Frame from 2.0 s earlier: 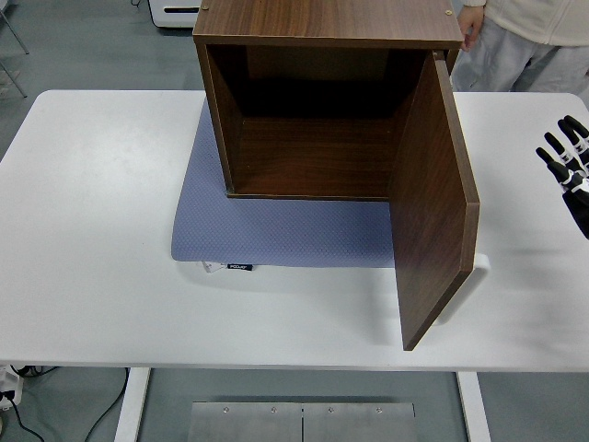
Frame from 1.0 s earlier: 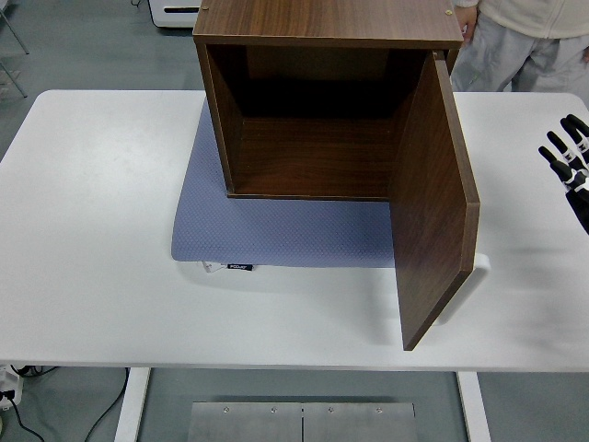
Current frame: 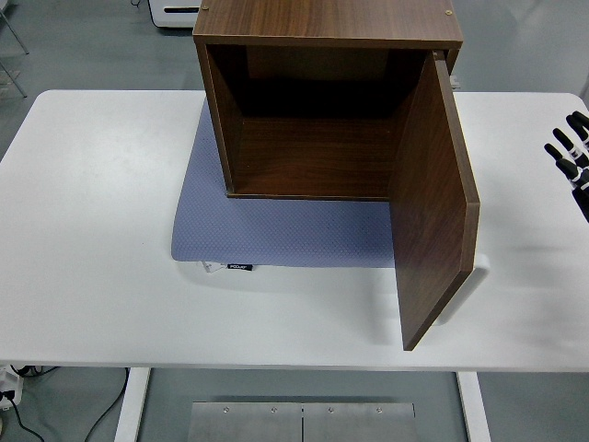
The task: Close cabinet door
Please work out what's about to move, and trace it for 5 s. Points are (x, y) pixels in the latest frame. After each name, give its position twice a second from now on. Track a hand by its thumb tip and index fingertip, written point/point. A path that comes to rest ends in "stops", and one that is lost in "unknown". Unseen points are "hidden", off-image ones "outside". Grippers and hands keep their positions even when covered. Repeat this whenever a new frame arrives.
black and white robot hand: (557, 161)/(545, 145) (558, 159)/(546, 143) (564, 164)/(548, 143) (571, 183)/(547, 159) (577, 210)/(540, 177) (570, 243)/(530, 204) (566, 278)/(527, 234) (561, 305)/(522, 257) (543, 320)/(502, 267) (512, 325)/(481, 272) (483, 323)/(460, 269)
person's hand with black wristband (right): outside outside outside (575, 57)/(571, 66) (479, 45)/(477, 53) outside outside outside outside (124, 10)/(130, 16) (99, 12)/(104, 19)

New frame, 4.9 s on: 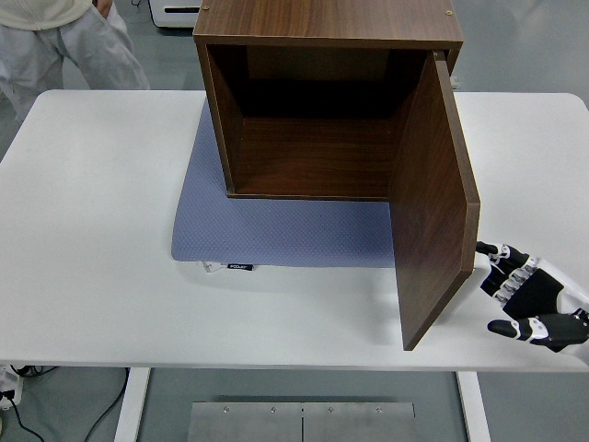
brown wooden cabinet door with white handle: (431, 200) (426, 200) (405, 198) (386, 193) (368, 186) (350, 173) (339, 162) (333, 153) (328, 140) (326, 131) (325, 125)
black and white robot hand: (488, 325)/(466, 272) (464, 313)/(440, 261) (445, 314)/(408, 251) (421, 309)/(382, 245) (396, 297)/(357, 237) (377, 269)/(348, 216) (348, 263)/(323, 213) (331, 248)/(313, 201) (329, 214)/(321, 172) (314, 206)/(306, 167) (305, 189)/(300, 152)

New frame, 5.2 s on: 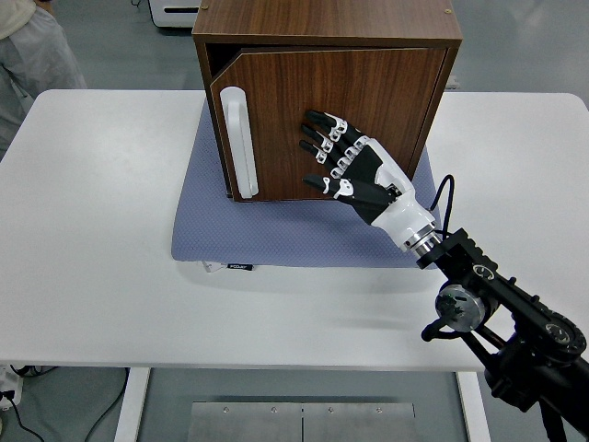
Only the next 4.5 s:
black and white robot hand: (304, 179)/(300, 143) (308, 149)/(300, 129) (315, 149)/(305, 125) (381, 160)/(367, 130) (435, 162)/(421, 132) (471, 159)/(461, 133) (490, 123)/(485, 109) (527, 116)/(521, 104) (555, 130)/(545, 118) (553, 147)/(541, 134)
person's hand without wristband (left): outside outside outside outside outside (38, 41)/(32, 48) (101, 46)/(95, 53) (121, 25)/(116, 33) (122, 17)/(117, 25) (108, 20)/(103, 29)

